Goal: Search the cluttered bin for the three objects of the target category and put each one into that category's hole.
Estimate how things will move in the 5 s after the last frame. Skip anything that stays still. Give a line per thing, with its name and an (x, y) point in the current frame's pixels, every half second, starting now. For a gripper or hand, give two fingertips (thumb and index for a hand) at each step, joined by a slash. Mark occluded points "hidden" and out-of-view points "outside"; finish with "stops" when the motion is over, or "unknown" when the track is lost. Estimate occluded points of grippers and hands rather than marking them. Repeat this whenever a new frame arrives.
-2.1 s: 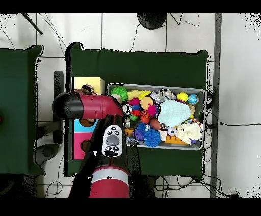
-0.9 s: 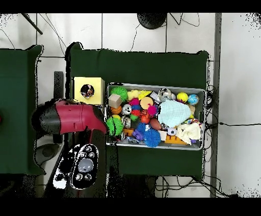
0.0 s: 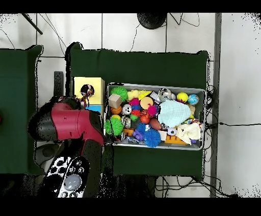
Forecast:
gripper: (79, 95)/(85, 96) (82, 95)/(82, 95) (84, 96)/(84, 96) (86, 97)/(86, 97) (93, 99)/(93, 99) (93, 99)/(93, 99) (93, 100)/(93, 100) (89, 104)/(89, 104) (90, 103)/(90, 103) (93, 101)/(93, 101) (94, 102)/(94, 102)

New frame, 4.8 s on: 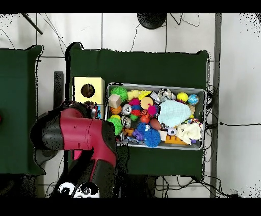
pink bowl: hidden hidden hidden (20, 19) (8, 58) (5, 90) (3, 95) (1, 96) (0, 122) (0, 139) (0, 149)
stack of green, blue and red cups: hidden hidden hidden (26, 17) (15, 59) (13, 89) (11, 94) (8, 94) (2, 122) (1, 138) (1, 147)
human hand: outside outside outside (38, 15)/(37, 22) (23, 53)/(26, 63) (19, 82)/(23, 92) (17, 86)/(21, 96) (14, 88)/(18, 98) (4, 116)/(5, 128) (4, 136)/(11, 148) (6, 149)/(16, 161)
gripper: (93, 102)/(93, 102) (95, 102)/(95, 102) (103, 100)/(103, 100) (119, 97)/(119, 97) (129, 102)/(129, 102) (125, 103)/(133, 105) (121, 109)/(129, 111) (119, 112)/(128, 114) (119, 113)/(128, 115) (115, 119)/(123, 121) (109, 125)/(117, 126)

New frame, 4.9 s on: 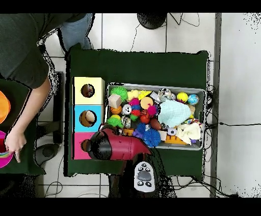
human hand: (7, 149)/(19, 162) (0, 150)/(3, 157) outside outside outside outside outside outside outside outside outside
gripper: (110, 124)/(118, 125) (107, 126)/(115, 128) (107, 125)/(115, 126) (110, 125)/(115, 126) (114, 125)/(114, 125) (114, 125)/(114, 125) (112, 130)/(112, 130) (110, 124)/(110, 124) (111, 117)/(111, 117) (114, 117)/(114, 117) (117, 116)/(117, 116)

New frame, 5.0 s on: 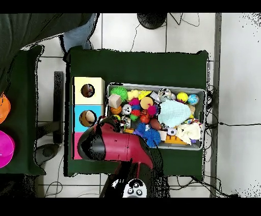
green spiky ball: (114, 126) (114, 126) (114, 126) (114, 126) (115, 127) (115, 127) (115, 128) (115, 128) (113, 127) (107, 120) (106, 111)
gripper: (118, 116)/(118, 116) (116, 119)/(121, 120) (115, 122)/(123, 123) (115, 121)/(123, 123) (113, 120)/(121, 122) (111, 124)/(118, 127) (111, 124)/(118, 126) (114, 126)/(114, 126) (113, 124)/(113, 124) (107, 119)/(107, 119) (107, 109)/(107, 109)

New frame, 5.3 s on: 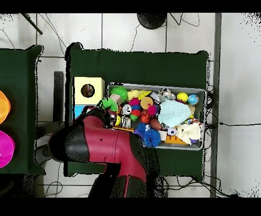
green spiky ball: (109, 107) (113, 104) (124, 116) (131, 120) (138, 115) (136, 123) hidden (136, 123) stops
gripper: (109, 105)/(109, 105) (114, 102)/(114, 102) (125, 114)/(125, 114) (128, 119)/(132, 120) (124, 118)/(132, 121) (122, 115)/(130, 118) (134, 108)/(143, 111) (156, 103)/(165, 108) (165, 100)/(174, 104) (162, 97)/(170, 100) (154, 96)/(163, 98)

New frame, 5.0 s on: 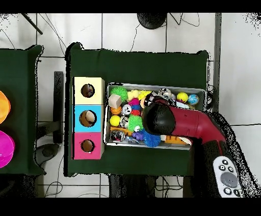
gripper: (155, 96)/(163, 98) (147, 97)/(156, 98) (148, 89)/(157, 88) (156, 81)/(165, 81) (168, 76)/(177, 75) (173, 75)/(183, 74) (172, 81)/(181, 81) (169, 90)/(178, 90) (165, 106)/(173, 107) (165, 108)/(173, 109) (164, 100)/(173, 102)

